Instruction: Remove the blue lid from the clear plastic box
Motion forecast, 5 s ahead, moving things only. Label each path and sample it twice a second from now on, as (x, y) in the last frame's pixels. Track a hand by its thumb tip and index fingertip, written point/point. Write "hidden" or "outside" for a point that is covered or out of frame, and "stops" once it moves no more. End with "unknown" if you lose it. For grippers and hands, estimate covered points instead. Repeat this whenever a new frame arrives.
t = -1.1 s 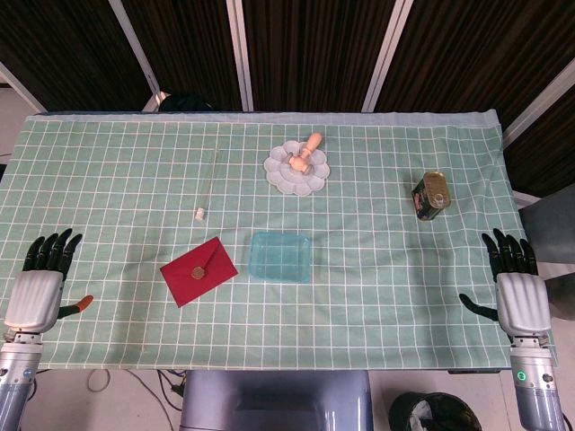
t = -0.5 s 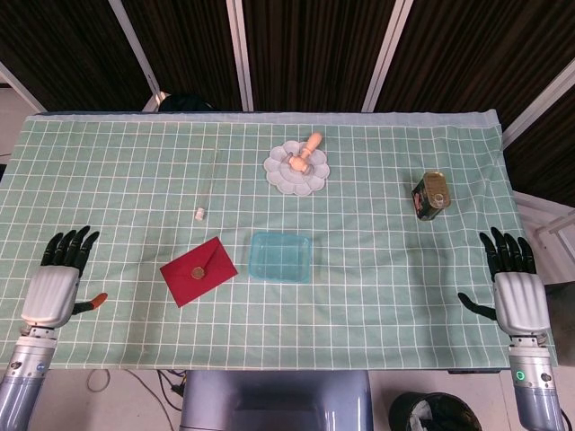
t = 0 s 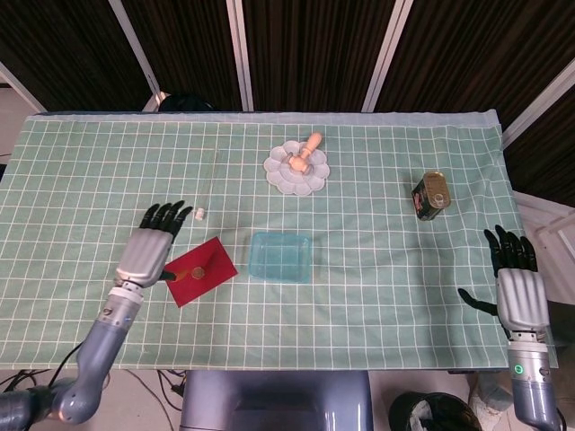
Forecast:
blue plastic lid: (280, 257) (280, 257) (280, 257) (285, 259) (306, 269) (322, 274) stops
clear plastic box: (280, 258) (280, 258) (280, 258) (285, 260) (306, 270) (321, 275) stops
left robot hand: (187, 273)/(191, 207) (253, 280)/(267, 219) (273, 284)/(289, 226) (281, 286)/(298, 231) (294, 294)/(323, 245) (307, 296)/(341, 251) (310, 298)/(343, 252) (309, 299)/(343, 253) (309, 295)/(343, 250) (307, 297)/(342, 252) (308, 300)/(342, 255)
right robot hand: (459, 289)/(485, 230) (457, 289)/(484, 231) (458, 286)/(487, 229) (453, 286)/(481, 228) (433, 285)/(458, 226) (368, 296)/(378, 235) (333, 313)/(341, 252) (331, 310)/(341, 250) stops

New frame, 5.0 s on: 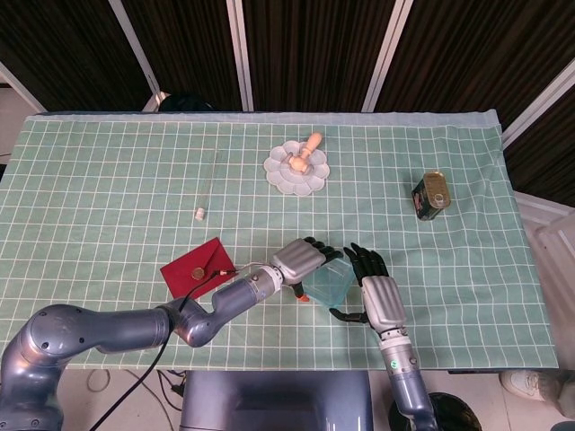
blue plastic lid: (322, 276) (322, 276) (323, 277) (329, 282) (331, 280) (334, 276) (338, 274) (341, 263) (361, 251) (411, 252) (433, 274)
clear plastic box: (321, 277) (321, 277) (322, 277) (326, 281) (324, 282) (321, 281) (319, 283) (314, 284) (309, 286) stops
left robot hand: (308, 300)/(342, 255) (306, 301)/(340, 256) (308, 301)/(342, 257) (314, 307)/(346, 261) (313, 305)/(346, 257) (311, 300)/(346, 250) (306, 296)/(341, 244) (292, 286)/(324, 230) (262, 280)/(289, 220) (215, 283)/(233, 215) (146, 304)/(149, 233)
right robot hand: (330, 309)/(344, 248) (328, 307)/(345, 245) (328, 306)/(346, 243) (326, 305)/(343, 243) (327, 299)/(341, 256) (332, 293)/(343, 285) (337, 288)/(349, 294) (342, 275)/(352, 283) (364, 258)/(376, 256) (415, 251)/(434, 225) (454, 261)/(484, 212)

